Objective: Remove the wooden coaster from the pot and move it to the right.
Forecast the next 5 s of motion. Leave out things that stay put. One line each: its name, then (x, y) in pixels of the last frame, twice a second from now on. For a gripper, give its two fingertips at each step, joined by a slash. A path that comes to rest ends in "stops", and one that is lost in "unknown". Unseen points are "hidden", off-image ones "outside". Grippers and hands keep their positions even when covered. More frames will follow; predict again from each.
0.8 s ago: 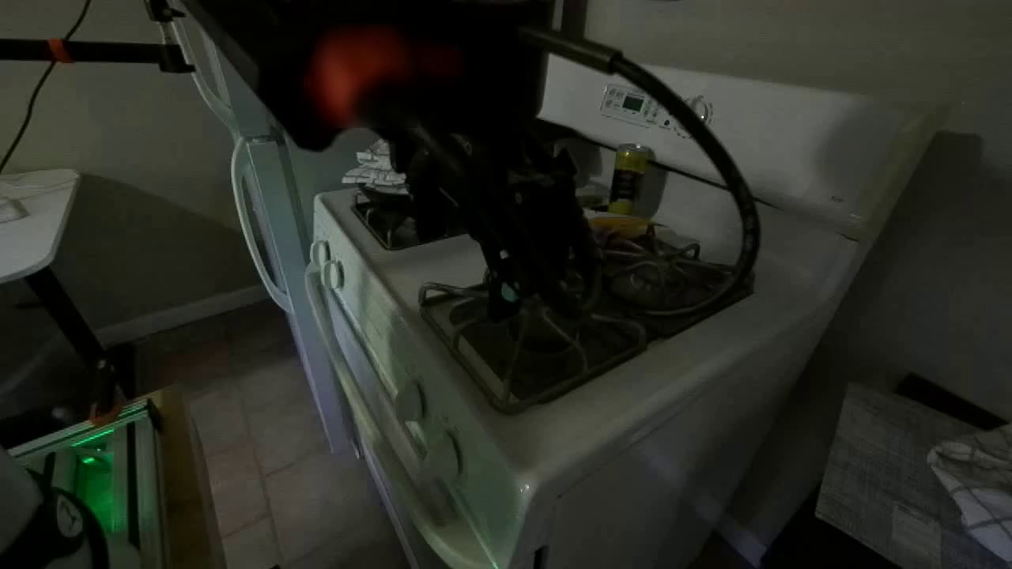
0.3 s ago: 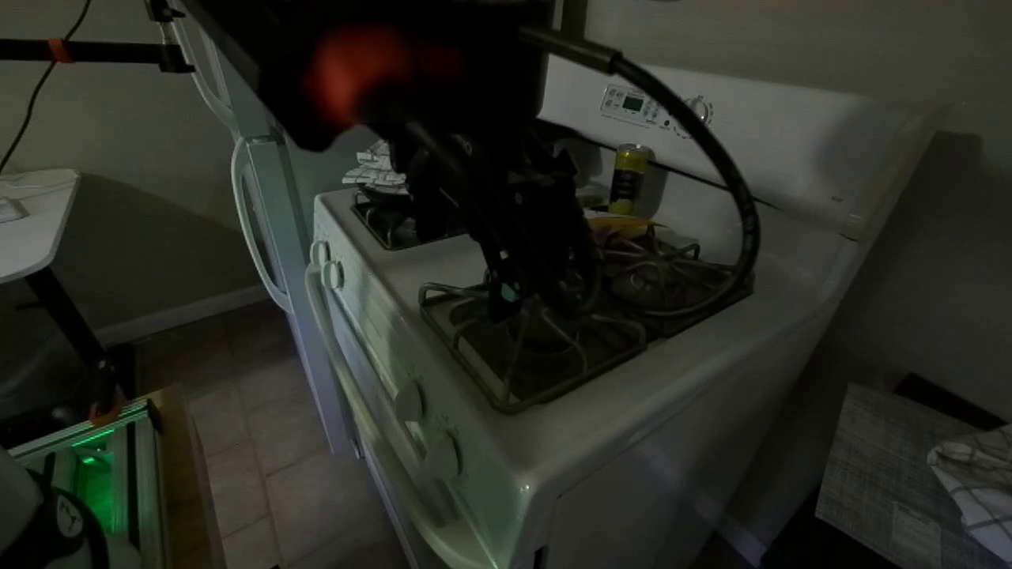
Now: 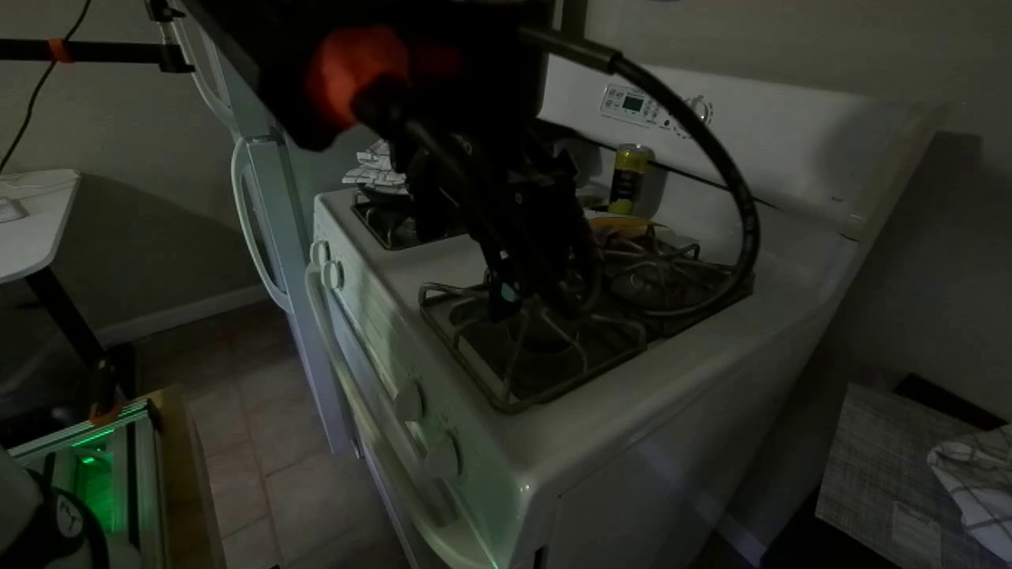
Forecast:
gripper: (502, 315)/(434, 244) (502, 314)/(434, 243) (542, 115)/(467, 71) outside outside (543, 51)/(488, 23) (551, 78)/(503, 51) (543, 92)/(502, 58) (540, 139)/(510, 102) (539, 149)/(513, 113) (545, 152)/(524, 122)

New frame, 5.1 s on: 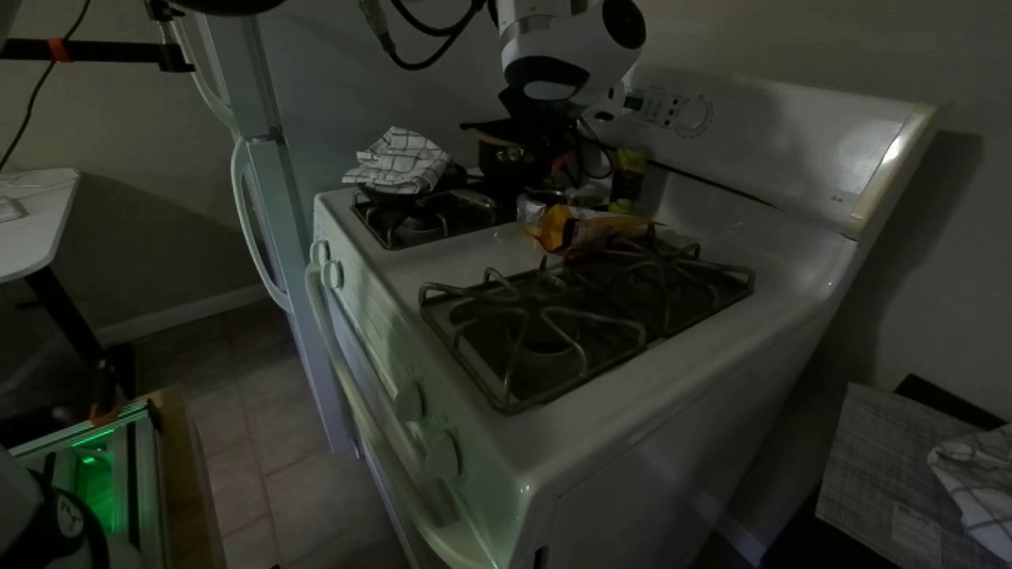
wooden coaster: (520, 128) (520, 127) (523, 118) (526, 81) (566, 103) (593, 127) (634, 163) (649, 198) (631, 227) (622, 232) (618, 235)
gripper: (544, 152)/(525, 125) (544, 145)/(537, 136) (552, 122)/(547, 115) (553, 72)/(548, 65) (606, 98)/(602, 89) (631, 125)/(628, 114) (708, 156)/(707, 144) (709, 235)/(709, 223) (690, 245)/(689, 234) (650, 261)/(649, 251) (673, 284)/(671, 256)

